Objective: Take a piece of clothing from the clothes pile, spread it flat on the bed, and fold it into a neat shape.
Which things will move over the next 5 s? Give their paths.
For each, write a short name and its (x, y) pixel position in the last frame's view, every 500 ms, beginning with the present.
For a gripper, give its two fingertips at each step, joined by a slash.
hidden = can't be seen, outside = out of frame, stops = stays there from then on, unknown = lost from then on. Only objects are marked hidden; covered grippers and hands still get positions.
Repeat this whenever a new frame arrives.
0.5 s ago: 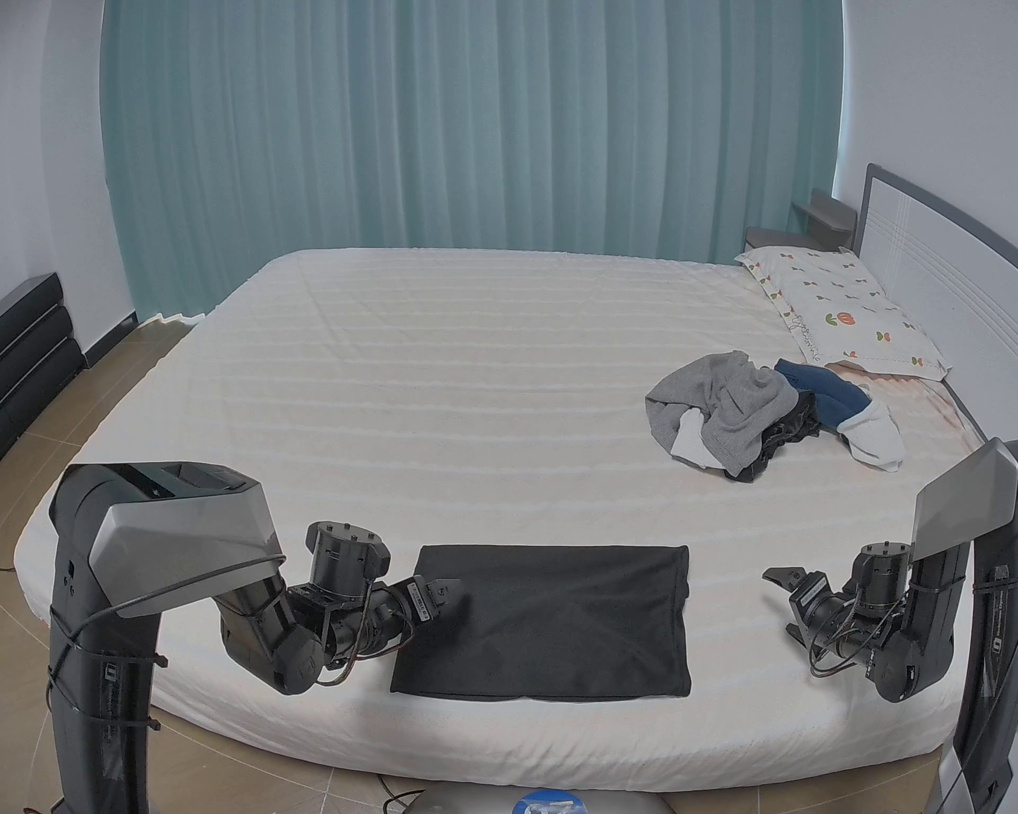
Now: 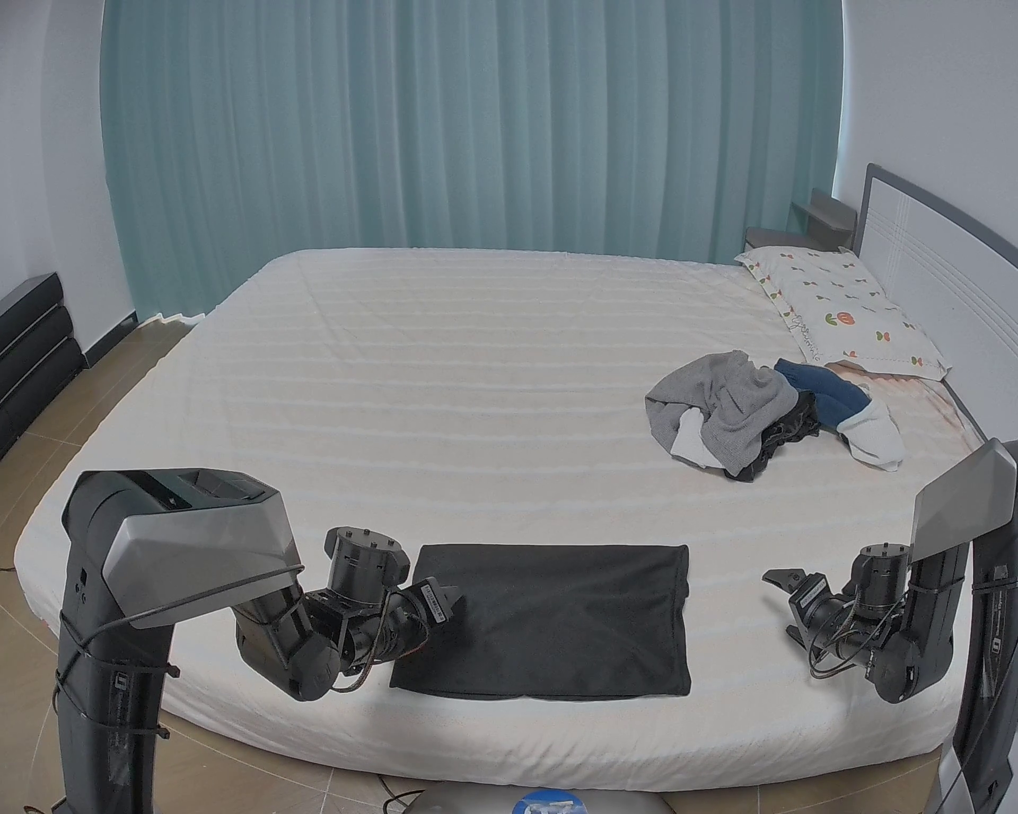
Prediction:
robot's left gripper: (426, 603)/(449, 593) (429, 602)/(433, 600) (427, 601)/(431, 599) (422, 599)/(427, 596) (418, 597)/(423, 595) (416, 597)/(420, 595) (418, 598)/(422, 595) (394, 613)/(447, 579) (372, 602)/(426, 564) (341, 574)/(394, 533) (249, 508)/(311, 468)
robot's right gripper: (769, 570)/(790, 622) (767, 571)/(789, 622) (767, 572)/(789, 623) (767, 572)/(789, 623) (767, 572)/(789, 623) (767, 572)/(789, 623) (766, 573)/(789, 623) (767, 573)/(789, 623) (767, 572)/(789, 623) (769, 562)/(793, 611) (822, 512)/(864, 541)

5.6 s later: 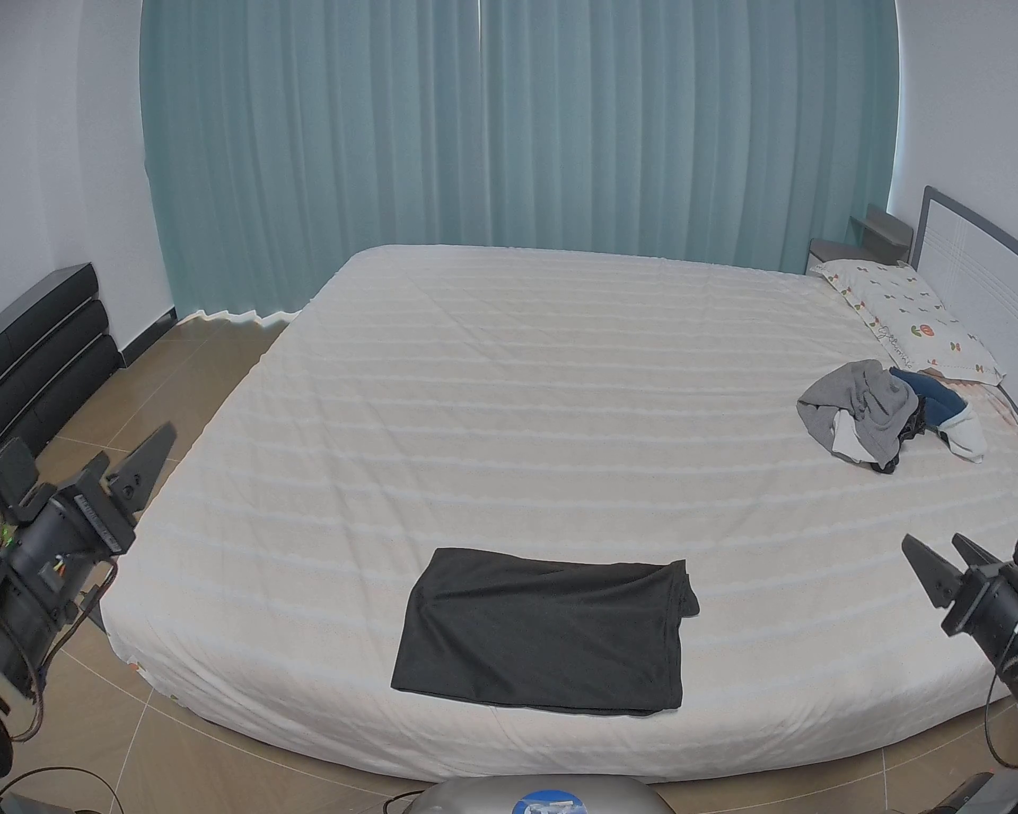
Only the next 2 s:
robot's left gripper: (91, 460)/(154, 433) outside/(29, 555) outside/(23, 628) outside/(54, 664) (45, 673)/(117, 713)
robot's right gripper: (918, 541)/(964, 540) (954, 660)/(1005, 628) (975, 664)/outside (969, 671)/outside (951, 689)/(1008, 648)

